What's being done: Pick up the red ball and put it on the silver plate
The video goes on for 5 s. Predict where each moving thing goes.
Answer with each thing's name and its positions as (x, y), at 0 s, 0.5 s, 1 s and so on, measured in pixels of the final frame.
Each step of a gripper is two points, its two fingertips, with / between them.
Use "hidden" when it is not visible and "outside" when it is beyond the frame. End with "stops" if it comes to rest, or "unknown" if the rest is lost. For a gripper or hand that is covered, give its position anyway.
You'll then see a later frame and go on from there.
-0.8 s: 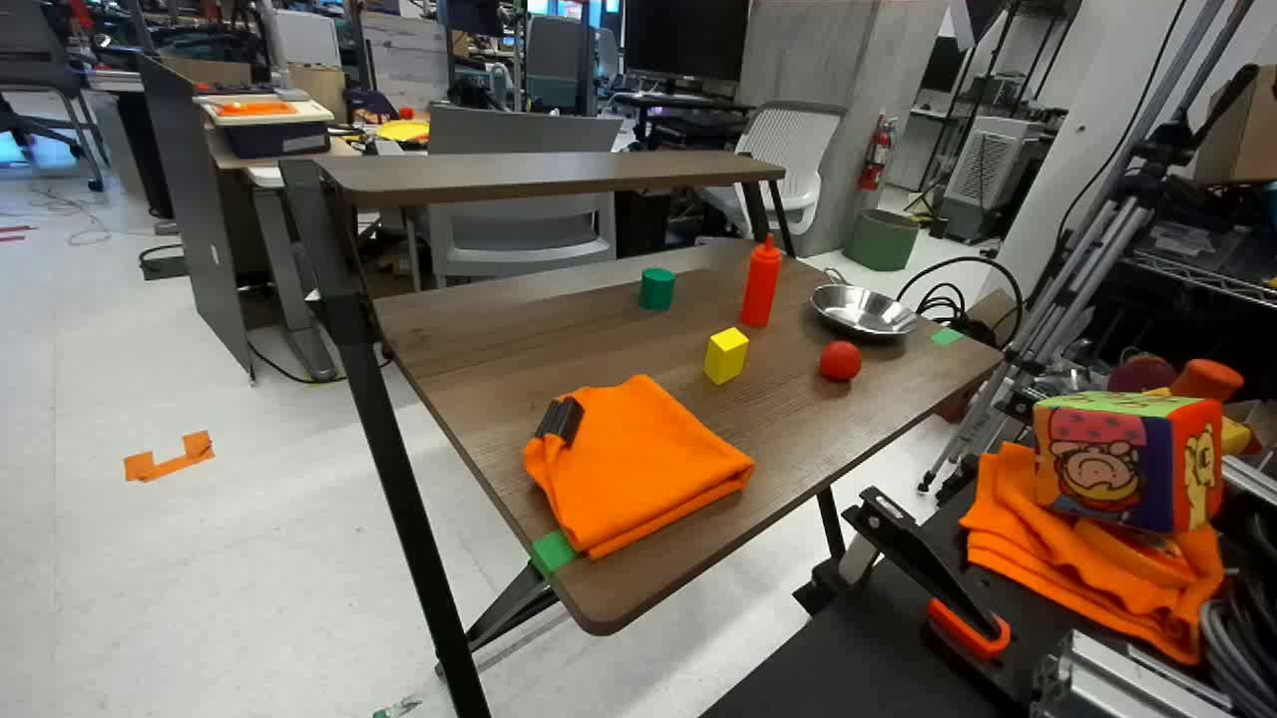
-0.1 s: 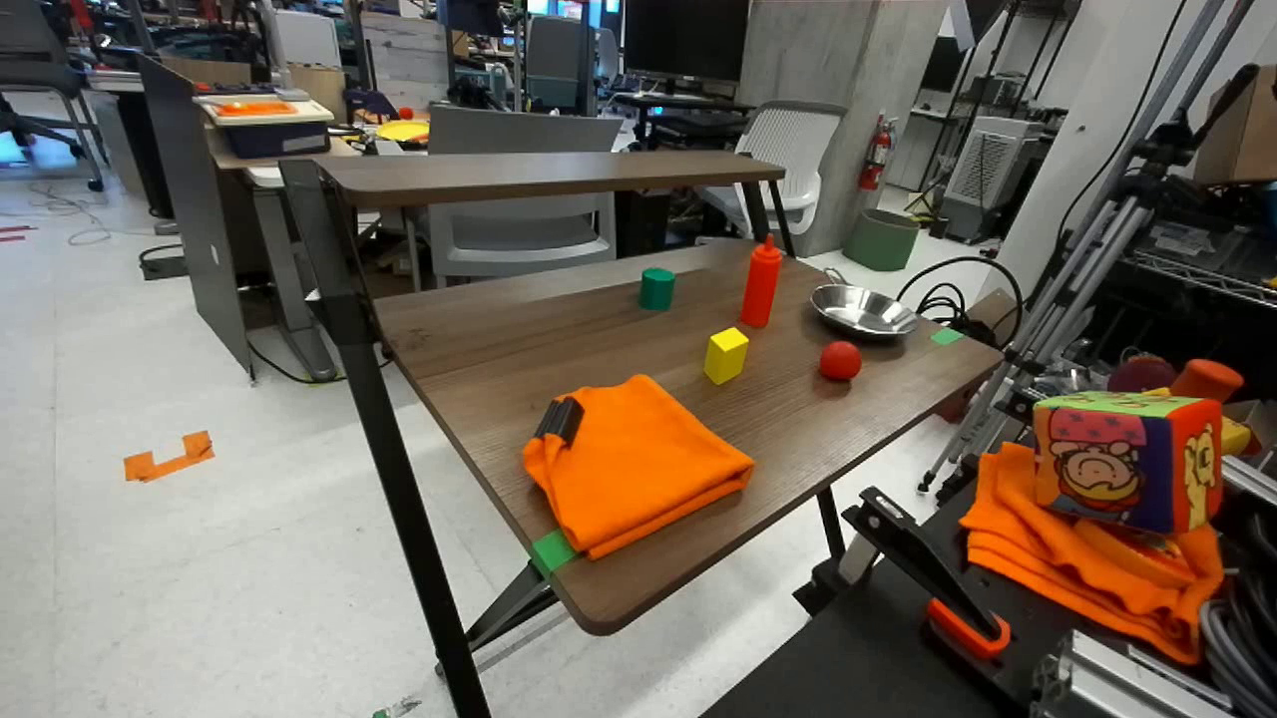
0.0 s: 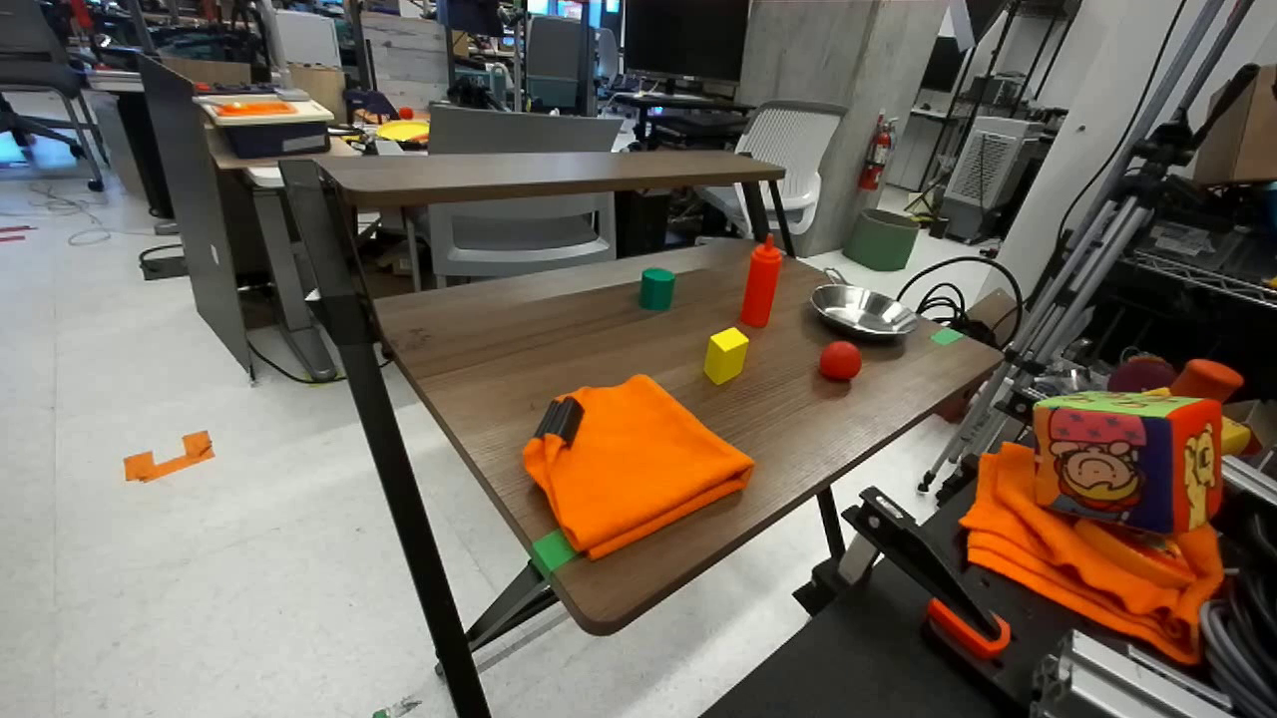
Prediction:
red ball: (840, 361) (840, 361) (840, 361) (840, 361) (840, 361) (840, 361) (840, 361) (830, 363) (848, 339) (873, 309) (898, 279)
gripper: outside outside (1076, 71)/(993, 79) (948, 206)/(874, 214) (915, 280)/(845, 291) (895, 317)/(828, 331) (872, 345)/(807, 361) (841, 364)/(801, 374) (863, 329)/(830, 334) (909, 298)/(876, 299) (908, 287)/(876, 288)

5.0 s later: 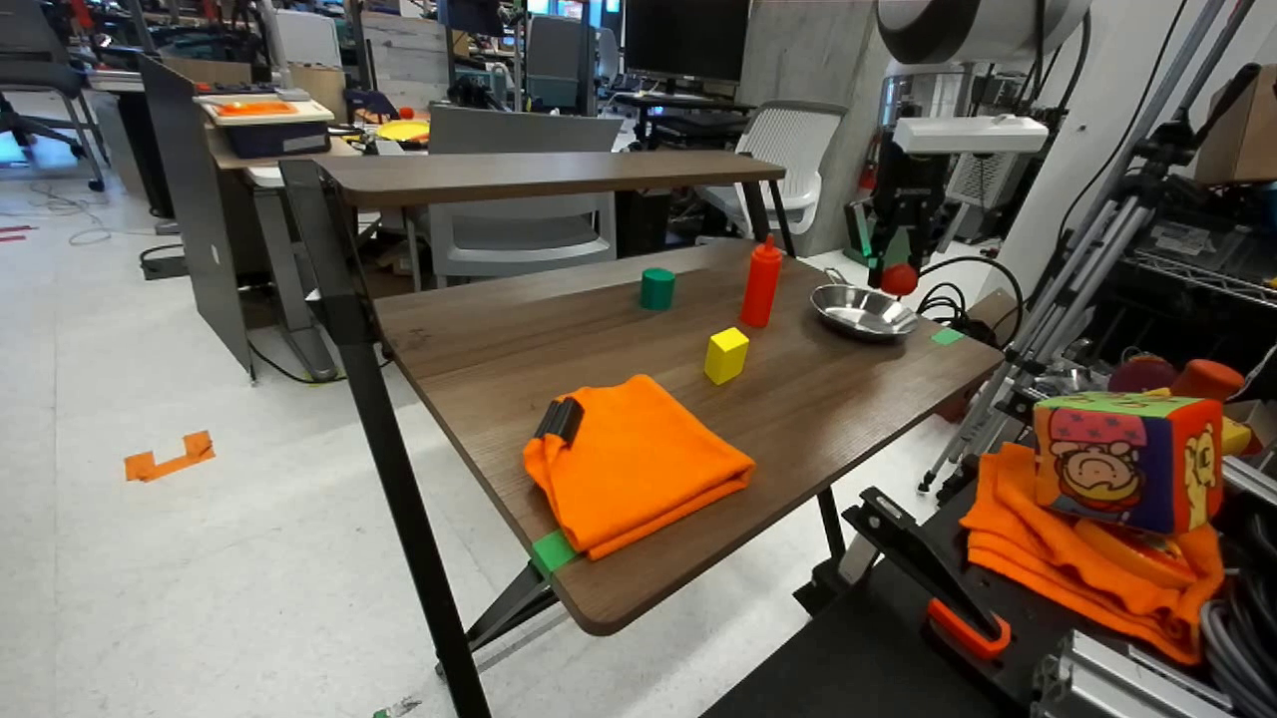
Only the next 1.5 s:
red ball: (898, 279) (869, 302) (852, 307) (850, 307)
gripper: (908, 287)/(876, 288) (879, 310)/(849, 313) (868, 307)/(826, 312) (889, 274)/(830, 281)

